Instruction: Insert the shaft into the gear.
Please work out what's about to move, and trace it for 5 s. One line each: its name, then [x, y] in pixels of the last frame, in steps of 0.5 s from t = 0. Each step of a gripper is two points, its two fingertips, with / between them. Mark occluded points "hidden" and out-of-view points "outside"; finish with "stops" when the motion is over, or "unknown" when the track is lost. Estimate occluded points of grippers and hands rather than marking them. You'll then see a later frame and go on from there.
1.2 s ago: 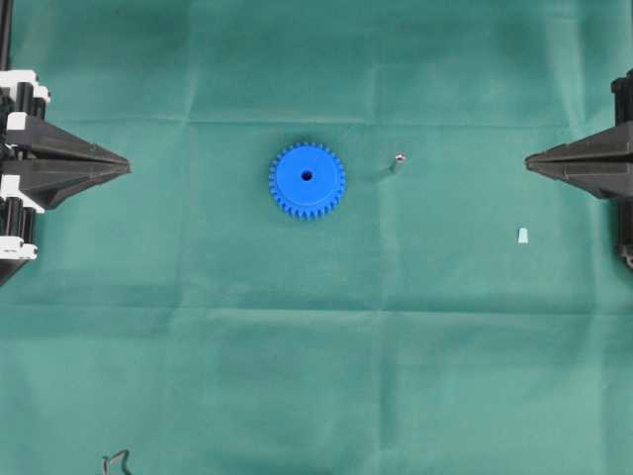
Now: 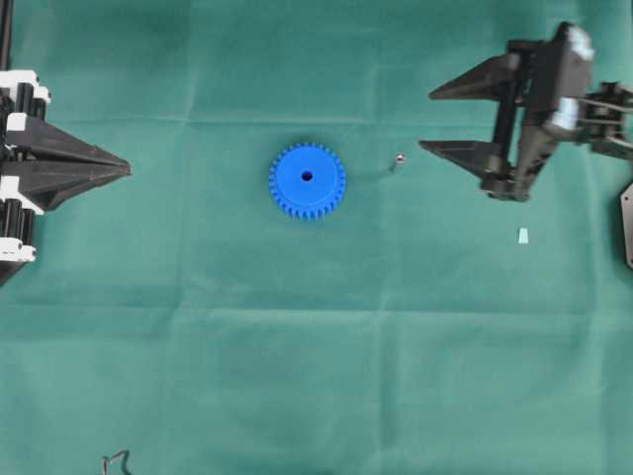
small metal shaft: [398, 162] [398, 162] [398, 162] [398, 162] [393, 157] [386, 147] [355, 149] [304, 161] [306, 168] [307, 175] [307, 175]
robot's right gripper: [415, 144]/[428, 90] [388, 163]/[403, 120] [383, 168]/[399, 126] [386, 159]/[389, 150] [382, 154]/[386, 144] [386, 143]/[389, 132] [339, 153]/[341, 141] [293, 161]/[296, 149] [292, 167]/[295, 156] [293, 175]/[296, 165] [294, 176]/[296, 165]

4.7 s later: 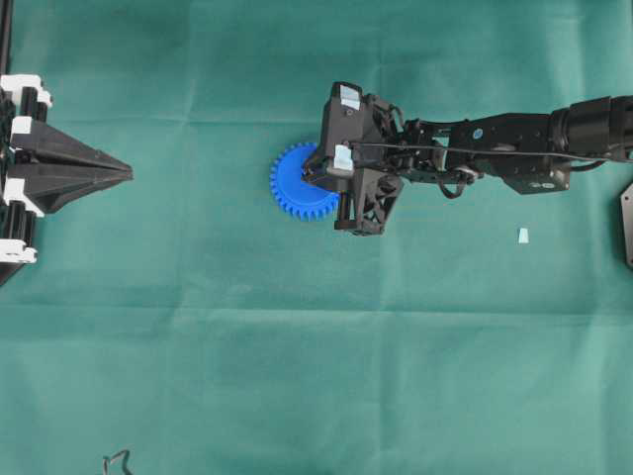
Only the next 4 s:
robot's right gripper: [294, 175]/[296, 165] [293, 181]/[297, 159] [288, 197]/[302, 140] [290, 190]/[303, 129] [305, 175]/[318, 108] [375, 169]/[386, 98] [494, 174]/[501, 99] [504, 178]/[509, 104] [504, 178]/[509, 104]

